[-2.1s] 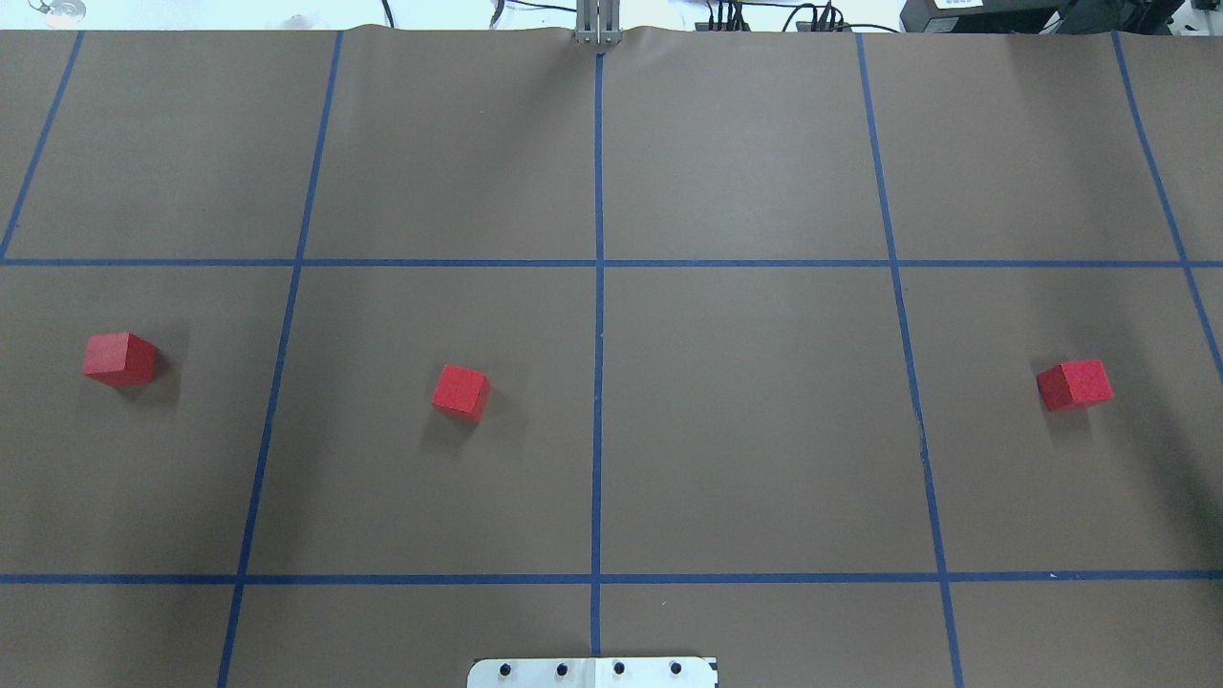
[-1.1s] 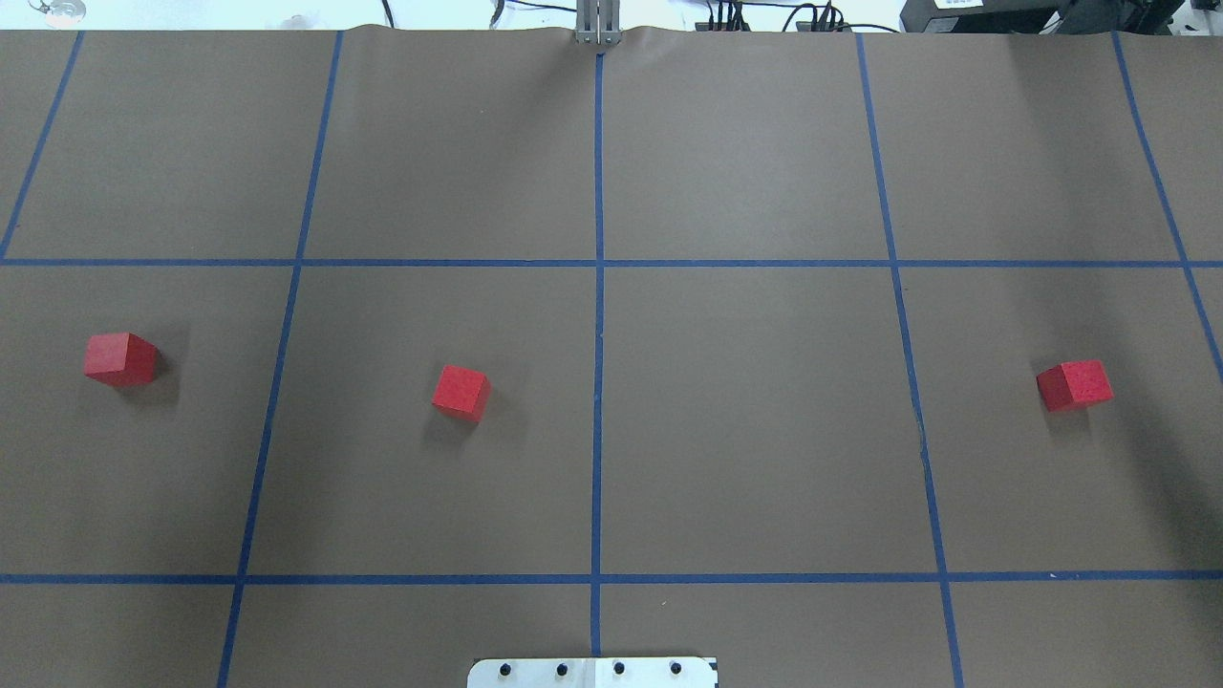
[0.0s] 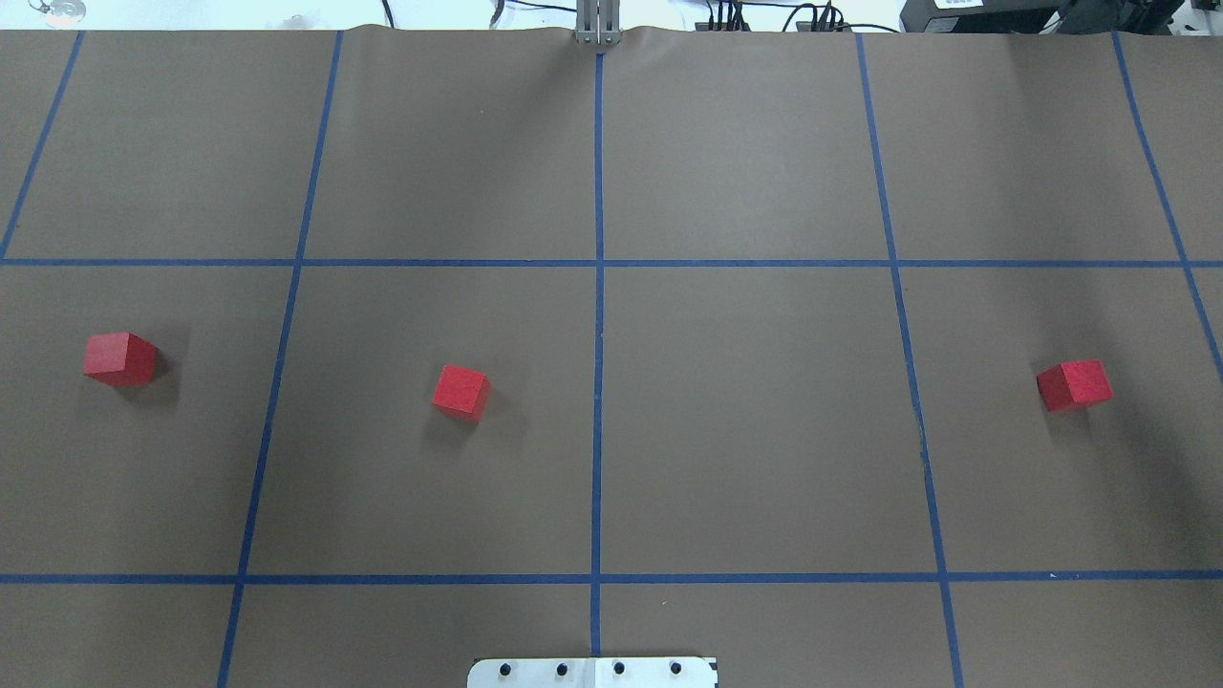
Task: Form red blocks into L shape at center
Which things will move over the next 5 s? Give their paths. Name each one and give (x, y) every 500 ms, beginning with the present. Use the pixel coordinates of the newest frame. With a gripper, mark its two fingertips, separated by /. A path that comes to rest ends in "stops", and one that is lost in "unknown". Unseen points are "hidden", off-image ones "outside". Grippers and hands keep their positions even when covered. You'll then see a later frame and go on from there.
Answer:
red cube: (461, 394) (461, 394) (461, 394) (461, 394) (461, 394) (461, 394) (461, 394) (461, 393) (466, 391) (503, 363) (540, 335)
robot's left gripper: outside outside/(46, 180) (251, 234)/(314, 252) (360, 305)/(427, 323) (395, 362)/(462, 380) (406, 372)/(474, 388) (435, 376)/(503, 389) (431, 384)/(496, 397) (445, 399)/(495, 409) (458, 375)/(498, 382) (509, 336)/(552, 340)
robot's right gripper: outside (1173, 197)/outside (1162, 203)/outside (1163, 209)/outside (1165, 216)/outside stops

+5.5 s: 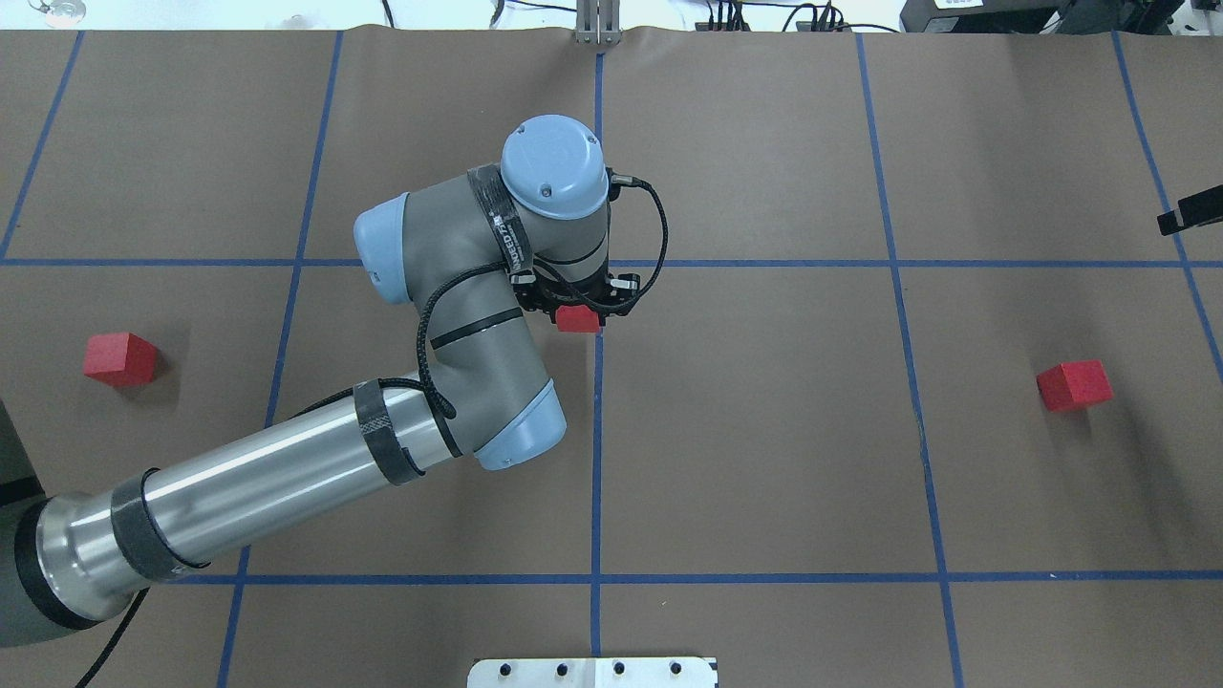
red cube: (577, 308) (579, 309) (587, 317) (589, 334) stops
robot's left gripper: (559, 316)/(601, 319) (563, 317)/(603, 319) (570, 324)/(610, 327) (569, 329)/(614, 333) (566, 322)/(635, 328) (545, 284)/(622, 294) (385, 250)/(462, 274) (327, 239)/(403, 266) stops
robot's right gripper: (1166, 225)/outside (1166, 225)/outside (1166, 225)/outside (1166, 225)/outside (1166, 226)/outside (1175, 236)/outside (1180, 305)/outside (1102, 369)/(1175, 366) (1035, 381)/(1101, 373) (1056, 379)/(1121, 369) (1046, 371)/(1112, 359)

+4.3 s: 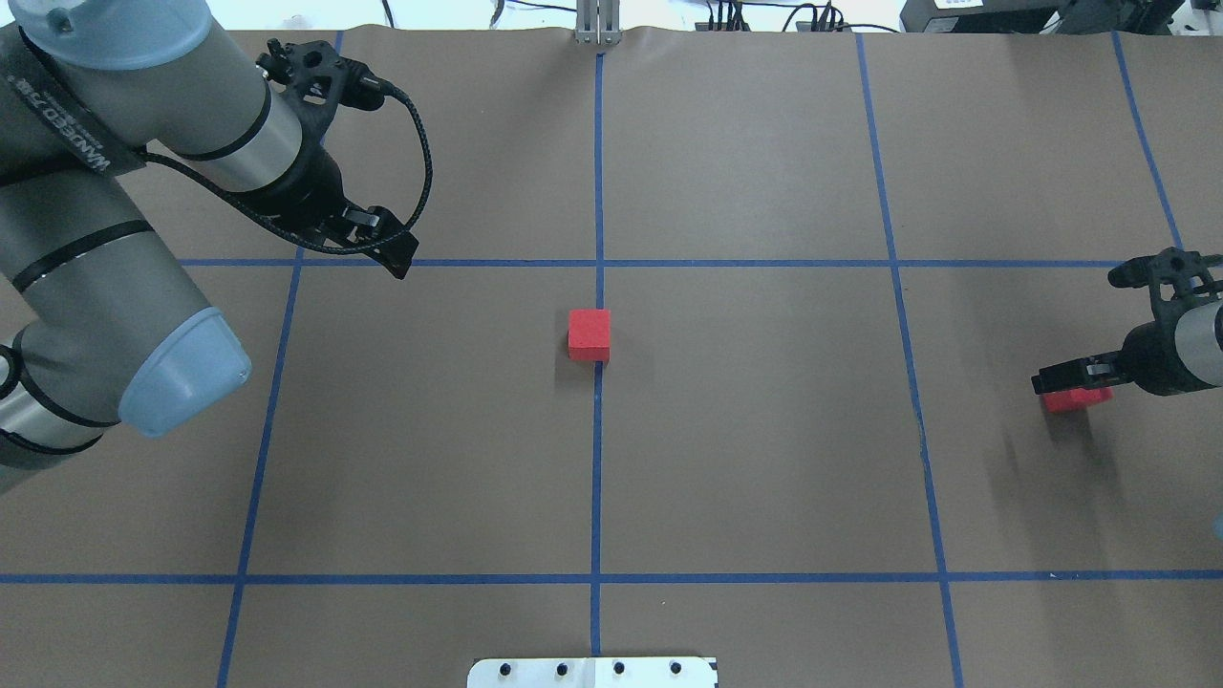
red cube: (1074, 386) (1074, 386) (1074, 386) (1074, 386) (1074, 386) (1074, 386) (1067, 386) (1021, 353) (913, 345) (795, 341) (702, 352)
robot's left gripper: (328, 244)/(403, 270) (328, 245)/(403, 271) (330, 244)/(405, 270) (333, 243)/(408, 270) (333, 243)/(408, 270) (333, 244)/(408, 270) (333, 244)/(408, 271) (314, 229)/(389, 258) (194, 167)/(272, 198) outside/(61, 174) outside
robot's right gripper: (1038, 384)/(1103, 375) (1058, 377)/(1123, 365) (1046, 373)/(1113, 360) (1049, 376)/(1116, 364) (1046, 380)/(1113, 368) (1041, 385)/(1107, 372) (1044, 384)/(1088, 375) (1002, 353)/(1042, 345) (879, 285)/(925, 281) (747, 306)/(795, 307) (677, 341)/(726, 343)

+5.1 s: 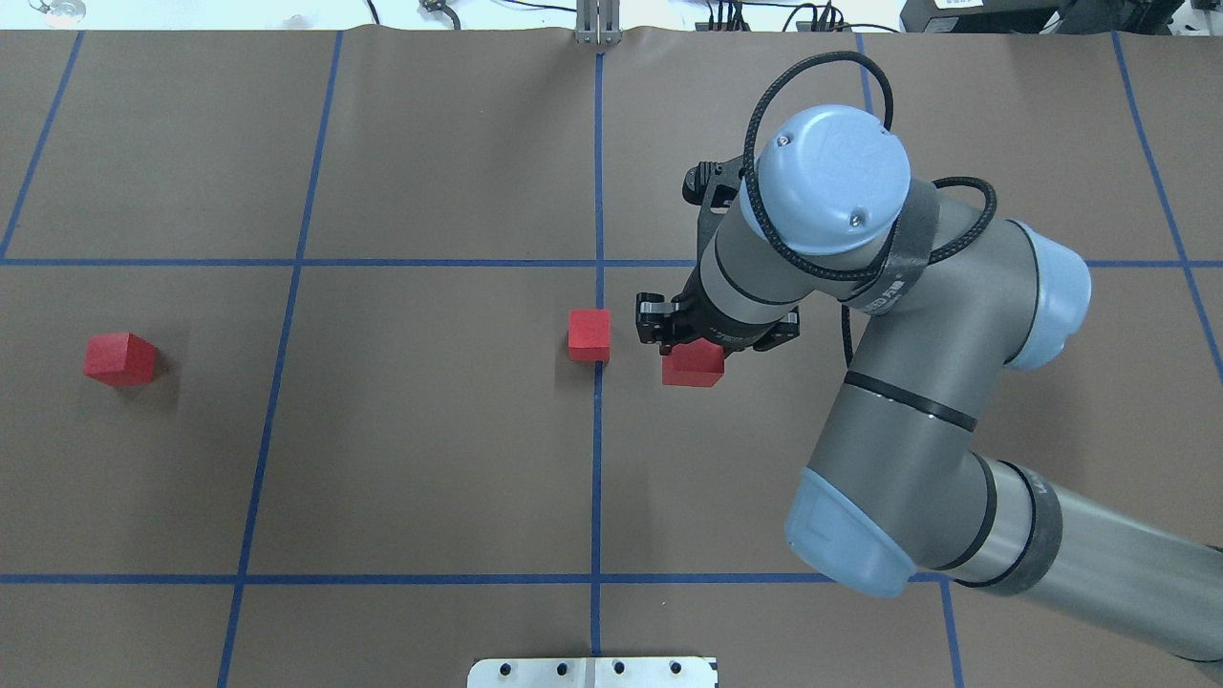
red cube: (694, 357) (619, 379) (596, 373) (581, 366) (583, 366) (583, 372) stops
robot's right gripper: (668, 347)/(717, 350) (587, 371)/(635, 374) (562, 367)/(608, 366) (561, 360)/(607, 359) (560, 359)/(604, 359) (566, 363)/(609, 364) (560, 374)/(602, 376) (562, 376)/(604, 378) stops

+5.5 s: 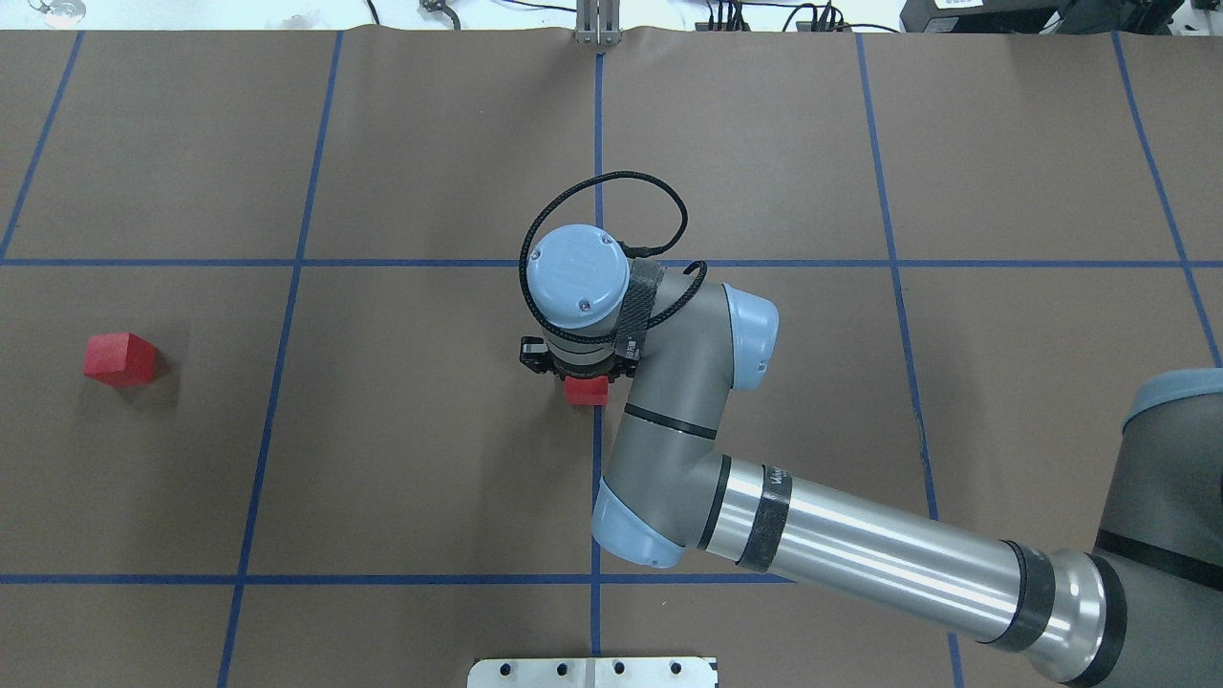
robot's left gripper: outside outside outside outside outside outside outside outside outside outside outside/(45, 253)
robot's right gripper: (569, 374)/(610, 375) (569, 374)/(610, 375) (569, 373)/(610, 375) (570, 372)/(610, 374) (568, 370)/(609, 373) (560, 369)/(617, 373) (545, 366)/(616, 371) (553, 350)/(632, 351) (632, 242)/(716, 243) (806, 185)/(886, 174) (899, 185)/(977, 165)

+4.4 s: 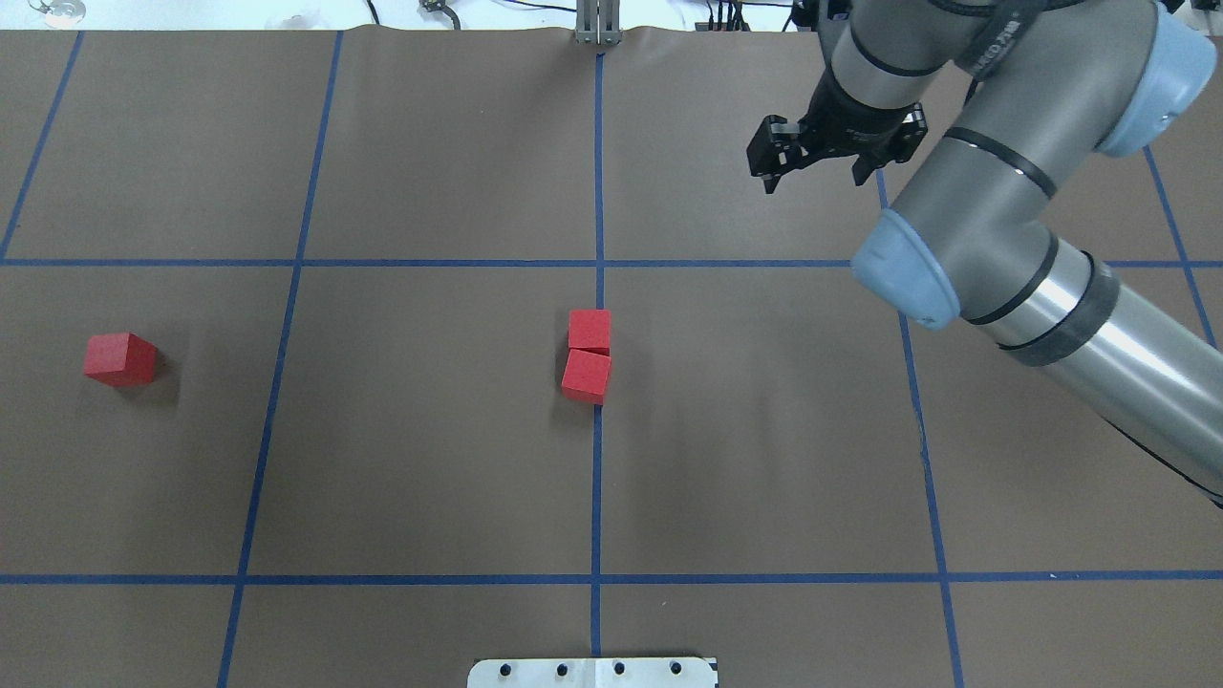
red cube: (120, 359) (120, 359) (120, 359) (120, 359) (120, 359) (123, 356) (166, 303) (209, 250) (252, 198) (318, 192) (422, 226)
robot's left gripper: outside outside/(32, 235) (29, 288)/(95, 302) (65, 312)/(133, 321) (79, 328)/(146, 339) (84, 343)/(151, 355) (102, 350)/(146, 360) (135, 308)/(171, 324) (239, 179)/(269, 208) (304, 174)/(324, 212) (433, 211)/(439, 252)
robot's right gripper: (767, 188)/(849, 181) (894, 185)/(972, 165) (910, 191)/(988, 171) (918, 199)/(994, 180) stops

